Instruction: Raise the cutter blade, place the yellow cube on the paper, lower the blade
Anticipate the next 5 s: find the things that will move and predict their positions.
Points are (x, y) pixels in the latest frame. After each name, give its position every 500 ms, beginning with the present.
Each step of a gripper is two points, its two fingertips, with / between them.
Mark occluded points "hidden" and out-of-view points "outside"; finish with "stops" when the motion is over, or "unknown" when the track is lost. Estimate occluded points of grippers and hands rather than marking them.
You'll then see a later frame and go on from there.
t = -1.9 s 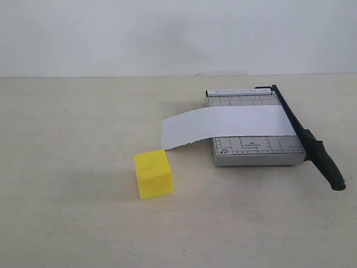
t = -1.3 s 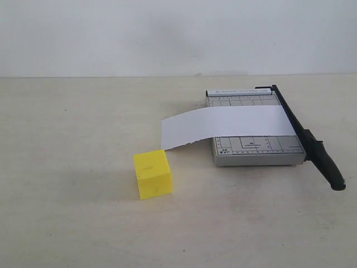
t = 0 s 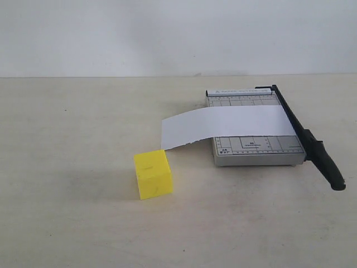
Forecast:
black cutter blade arm with handle: (310, 142) (310, 142) (310, 142) (310, 142) (310, 142) (311, 138) (316, 114) (317, 107) stops
robot's right gripper: outside outside (348, 114)/outside (332, 147)/outside (314, 165)/(347, 163) (323, 165)/(336, 164) (343, 112)/outside (346, 104)/outside (348, 91)/outside outside outside

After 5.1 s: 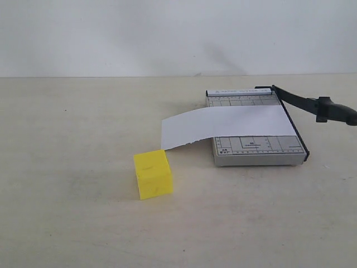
white paper strip: (226, 124) (226, 124) (226, 124) (226, 124) (226, 124) (229, 124) (233, 125) (237, 126) (247, 124) (253, 122) (257, 121)
robot's left gripper: outside outside outside (182, 91)/(184, 91) (214, 97)/(216, 98) (231, 109)/(233, 109) (230, 119)/(232, 119) (240, 123)/(242, 124) (253, 122)/(255, 122) (258, 121)/(260, 121) (261, 119)/(263, 120)

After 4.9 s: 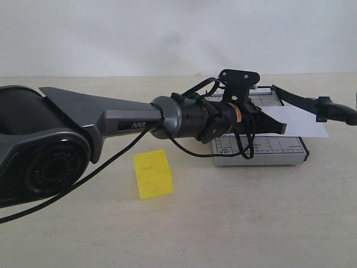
yellow cube: (153, 174) (153, 174) (153, 174) (153, 174) (153, 174) (153, 174) (157, 173) (161, 171) (166, 170) (198, 135) (235, 110)
robot's left gripper: (260, 119)/(262, 120) (266, 112)/(268, 112) (263, 94)/(265, 94) (180, 100)/(182, 100) (143, 139)/(150, 140) (123, 157)/(169, 147) (142, 153)/(185, 147) (143, 162)/(180, 159) (157, 155)/(189, 153) (232, 79)/(266, 85) (244, 86)/(268, 97)
robot's right gripper: outside outside outside outside outside outside (354, 106)/(354, 105) stops

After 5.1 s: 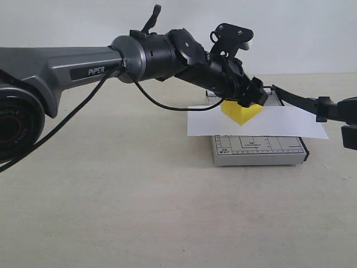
yellow cube: (242, 106) (239, 110) (237, 113) (238, 112) (238, 111) (236, 109) (233, 107) stops
robot's left gripper: (244, 87)/(268, 99) (241, 100)/(263, 113) (239, 96)/(265, 111) (264, 96)/(276, 100) (313, 133)/(315, 135) (296, 145)/(298, 146) (298, 135)/(300, 136) (331, 96)/(333, 97) (296, 135)/(298, 137) (214, 116)/(216, 118) (32, 133)/(35, 134)
robot's right gripper: (354, 104)/(354, 104) (354, 104)/(354, 104) (354, 104)/(354, 104) (354, 104)/(354, 104) (354, 104)/(354, 104) (354, 104)/(354, 104) (354, 104)/(354, 104) outside outside outside (346, 90)/outside

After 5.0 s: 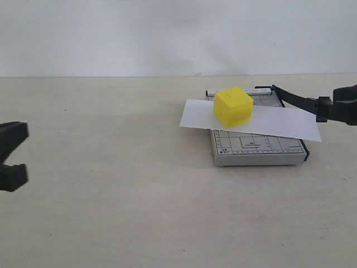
white paper strip: (250, 119) (250, 119) (250, 119) (250, 119) (243, 119) (240, 119) stops
black cutter blade arm with handle: (317, 107) (317, 107) (317, 107) (317, 107) (311, 135) (309, 142) stops
robot's left gripper: (32, 133)/(35, 134) outside outside stops
robot's right gripper: (346, 90)/outside (349, 76)/outside (328, 109)/outside (340, 108)/(354, 106) (318, 162)/(331, 161) (316, 174)/(328, 173) (299, 187)/(331, 184) (320, 123)/(355, 121) outside outside outside

